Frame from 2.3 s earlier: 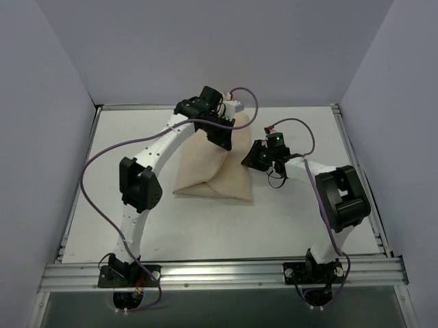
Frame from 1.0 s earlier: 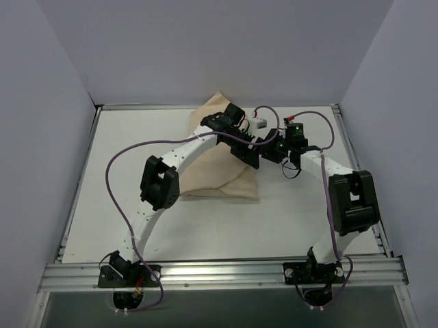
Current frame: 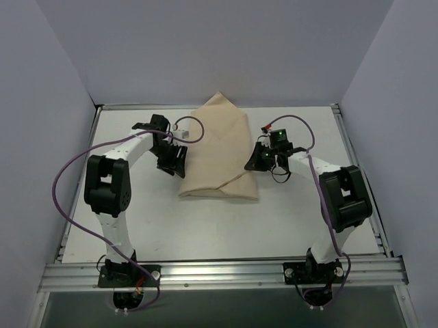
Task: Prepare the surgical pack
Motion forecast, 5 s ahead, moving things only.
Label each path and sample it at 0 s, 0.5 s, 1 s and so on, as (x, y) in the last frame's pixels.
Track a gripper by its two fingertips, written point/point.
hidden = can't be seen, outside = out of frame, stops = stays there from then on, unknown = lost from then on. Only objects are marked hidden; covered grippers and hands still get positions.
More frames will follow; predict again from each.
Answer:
beige cloth wrap: (220, 152) (220, 152) (220, 152) (220, 153) (219, 163) (217, 179) stops
robot's left gripper: (175, 175)/(184, 176) (174, 172)/(183, 173) (176, 141)/(186, 142) (186, 148)/(192, 148) (188, 158)/(188, 158) (179, 171)/(184, 171) (178, 151)/(181, 152) (185, 155)/(188, 155) (182, 136)/(188, 136) (184, 140)/(192, 140) (191, 140)/(192, 140)
robot's right gripper: (245, 168)/(247, 168) (247, 155)/(256, 157) (244, 143)/(253, 147) (244, 146)/(247, 148) (245, 153)/(246, 153) (245, 169)/(253, 172) (246, 143)/(247, 144) (240, 153)/(241, 154) (248, 126)/(255, 128) (247, 137)/(254, 139) (246, 138)/(247, 138)

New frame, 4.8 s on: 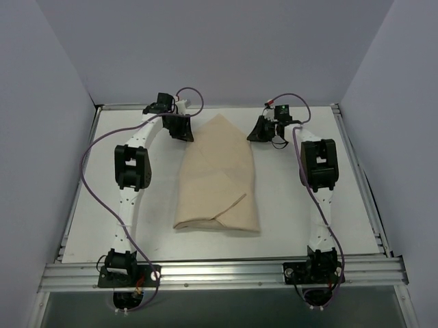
beige cloth wrap: (217, 179) (218, 176) (215, 173) (211, 189) (210, 197) stops
robot's left gripper: (189, 140)/(193, 140) (192, 135)/(192, 135) (186, 128)/(186, 128) (178, 172)/(178, 172) (177, 194)/(177, 194) (175, 190)/(175, 190) (175, 190)/(175, 190) (174, 189)/(174, 189) (175, 186)/(175, 186) (174, 185)/(175, 188) (163, 174)/(166, 178)
robot's right gripper: (247, 139)/(249, 140) (246, 133)/(247, 134) (250, 128)/(251, 128) (247, 177)/(249, 177) (248, 189)/(260, 187) (220, 153)/(231, 150) (206, 172)/(213, 169) (209, 169)/(211, 169) (209, 165)/(213, 163) (210, 169)/(211, 169) (202, 186)/(203, 185)

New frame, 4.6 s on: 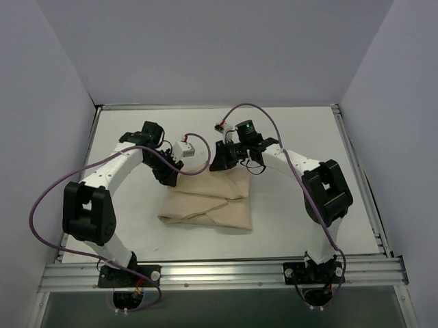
robot's left gripper: (173, 181)/(176, 185) (154, 181)/(156, 184) (159, 198)/(162, 199) (161, 187)/(164, 189) (169, 185)/(174, 193) (188, 203)/(188, 220) (188, 213)/(182, 235) (186, 210)/(182, 229) (177, 217)/(176, 226) (169, 220)/(169, 231) (174, 222)/(174, 222)
robot's right gripper: (209, 170)/(211, 170) (202, 193)/(203, 192) (204, 229)/(205, 227) (204, 242)/(211, 227) (204, 244)/(216, 237) (215, 235)/(221, 235) (215, 231)/(221, 232) (216, 230)/(222, 232) (211, 229)/(222, 232) (208, 230)/(214, 231) (207, 221)/(209, 221)

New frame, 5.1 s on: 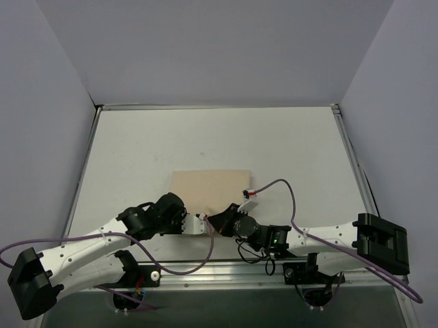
beige cloth wrap: (209, 200) (212, 199) (218, 200) stops
robot's left gripper: (176, 221)/(176, 221) (186, 224)/(186, 224) (191, 222)/(191, 222) (192, 224)/(190, 233) (196, 213)/(193, 236) (198, 214)/(197, 225) (198, 220)/(198, 221) stops
robot's right gripper: (208, 217)/(210, 218) (213, 213)/(214, 214) (213, 220)/(214, 221) (217, 230)/(219, 231) (219, 230)/(220, 230) (219, 229)/(221, 230) (219, 229)/(222, 230) (219, 230)/(228, 232) (224, 232)/(226, 233) (221, 229)/(223, 229) (216, 224)/(217, 224)

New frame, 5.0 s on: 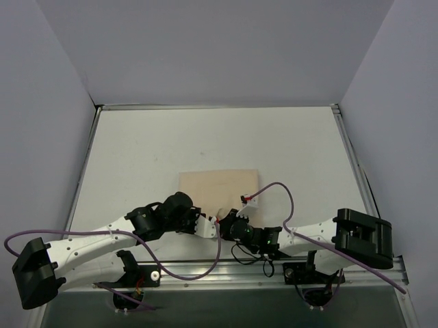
robot's left gripper: (198, 218)/(198, 218) (199, 215)/(199, 215) (201, 215)/(201, 215) (201, 217)/(201, 217) (201, 220)/(201, 220) (199, 225)/(199, 225) (199, 226)/(199, 226) (199, 227)/(199, 227) (196, 227)/(196, 227) (193, 221)/(191, 233) (195, 219)/(193, 234)
robot's right gripper: (215, 223)/(216, 224) (206, 220)/(208, 220) (209, 213)/(210, 213) (216, 212)/(217, 212) (220, 209)/(221, 210) (233, 217)/(237, 220) (243, 209)/(252, 215) (244, 205)/(247, 206) (244, 212)/(246, 213) (243, 217)/(254, 222) (255, 206)/(274, 213)

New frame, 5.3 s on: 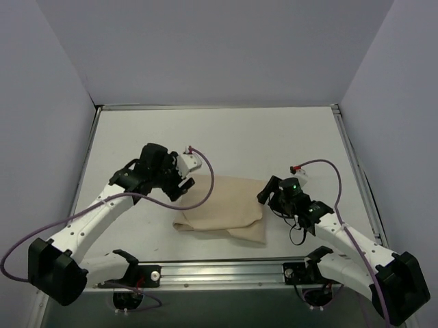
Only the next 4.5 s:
beige cloth wrap: (223, 206) (223, 206) (223, 206) (255, 188) (316, 182) (340, 186) (344, 188) stops
robot's left gripper: (179, 176)/(188, 192) (177, 184)/(187, 195) (166, 174)/(177, 186) (161, 173)/(172, 184) (157, 172)/(168, 183) (156, 172)/(168, 183) (155, 173)/(167, 185) (150, 178)/(164, 190) (139, 189)/(154, 200) unknown
robot's right gripper: (258, 196)/(274, 203) (251, 203)/(259, 206) (252, 200)/(256, 202) (278, 186)/(281, 189) (337, 192)/(338, 196) (361, 208)/(360, 212) (366, 185)/(367, 212) (342, 158)/(362, 176) (314, 167)/(338, 176) unknown

